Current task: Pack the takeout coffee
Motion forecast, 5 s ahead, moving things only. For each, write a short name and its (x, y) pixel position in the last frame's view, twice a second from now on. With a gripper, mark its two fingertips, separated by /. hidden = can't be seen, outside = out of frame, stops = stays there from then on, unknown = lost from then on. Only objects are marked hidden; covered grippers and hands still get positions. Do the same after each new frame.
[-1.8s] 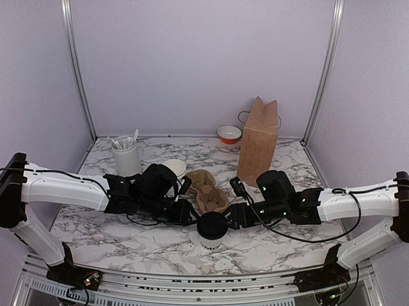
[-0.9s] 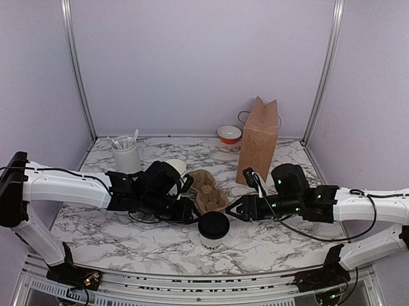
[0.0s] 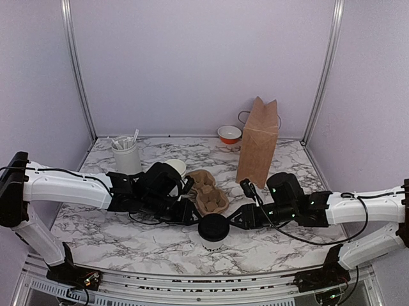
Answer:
robot's left gripper: (193, 221)/(201, 221) (194, 221)/(202, 221) (193, 220)/(202, 220) (195, 217)/(204, 218) (192, 214)/(201, 215) (198, 240)/(207, 243) (197, 240)/(207, 244) (191, 231)/(202, 233) (186, 227)/(196, 228) (177, 224)/(187, 225) (182, 216)/(191, 215)
robot's right gripper: (227, 221)/(235, 221) (228, 224)/(235, 224) (226, 226)/(233, 225) (228, 219)/(236, 219) (225, 213)/(234, 212) (222, 215)/(232, 212) (222, 215)/(232, 212) (223, 213)/(233, 211) (222, 214)/(232, 213) (227, 212)/(235, 213) (227, 213)/(235, 214)

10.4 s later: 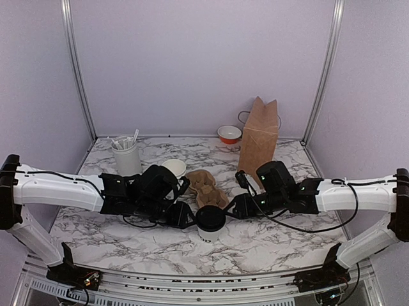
robot's left gripper: (187, 221)/(196, 222) (184, 221)/(193, 222) (178, 216)/(186, 216) (179, 218)/(188, 219) (181, 222)/(190, 222) (181, 222)/(190, 222) (182, 222)/(190, 222) (182, 222)/(191, 222) stops
robot's right gripper: (224, 212)/(232, 212) (220, 220)/(229, 220) (216, 223)/(225, 223) (220, 214)/(228, 215) (218, 215)/(225, 216) (220, 215)/(226, 216) (221, 213)/(228, 215) (221, 216)/(228, 217) (221, 217)/(227, 218) (220, 218)/(226, 219) (218, 220)/(224, 221)

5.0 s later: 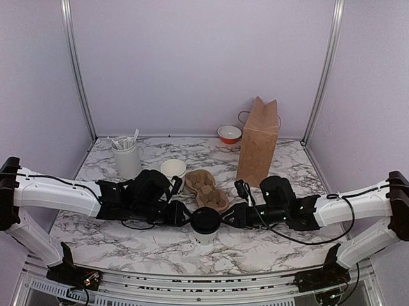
white coffee cup with black lid: (205, 226) (205, 226) (204, 226) (208, 227) (209, 227) (208, 227) (207, 227) (200, 233) (195, 231) stops
robot's left gripper: (185, 221)/(193, 221) (185, 216)/(193, 216) (185, 214)/(194, 215) (184, 215)/(193, 216) (181, 214)/(190, 215) (184, 222)/(193, 223) (183, 223)/(192, 223) (170, 215)/(179, 214) (170, 219)/(178, 219) (169, 224)/(177, 224) (172, 226)/(181, 225)
robot's right gripper: (218, 220)/(224, 221) (217, 222)/(224, 223) (218, 224)/(224, 225) (219, 220)/(225, 222) (223, 214)/(229, 215) (224, 215)/(231, 216) (221, 216)/(227, 217) (213, 231)/(219, 232) (216, 219)/(223, 221) (210, 216)/(216, 217) (209, 220)/(215, 221)

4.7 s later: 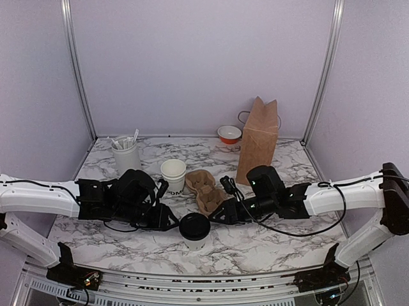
robot's left gripper: (170, 224)/(178, 224) (174, 226)/(182, 226) (177, 223)/(185, 223) (177, 220)/(185, 220) (176, 219)/(184, 219) (175, 218)/(184, 219) (168, 211)/(177, 212) (162, 199)/(171, 199) stops
robot's right gripper: (209, 218)/(216, 219) (209, 220)/(215, 221) (211, 224)/(217, 225) (208, 228)/(213, 230) (208, 225)/(214, 226) (210, 223)/(216, 223) (209, 213)/(211, 213) (185, 218)/(185, 218) (185, 229)/(185, 229) (182, 216)/(182, 216) (185, 227)/(185, 227)

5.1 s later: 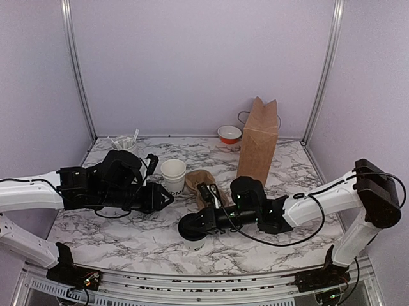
robot's left gripper: (164, 200)/(173, 199) (179, 208)/(179, 208) (193, 223)/(193, 223) (194, 223)/(194, 223) (198, 223)/(198, 223) (196, 224)/(196, 224) (175, 196)/(175, 196) (174, 201)/(174, 201) (174, 202)/(174, 202) (172, 202)/(173, 202) (139, 183)/(156, 175)
robot's right gripper: (185, 225)/(185, 225) (200, 189)/(200, 189) (215, 190)/(215, 190) (216, 195)/(216, 195) (217, 195)/(217, 195) (214, 197)/(214, 197) (190, 220)/(190, 220) (189, 221)/(189, 221) (187, 225)/(187, 225) (185, 211)/(191, 211) (178, 219)/(202, 205)

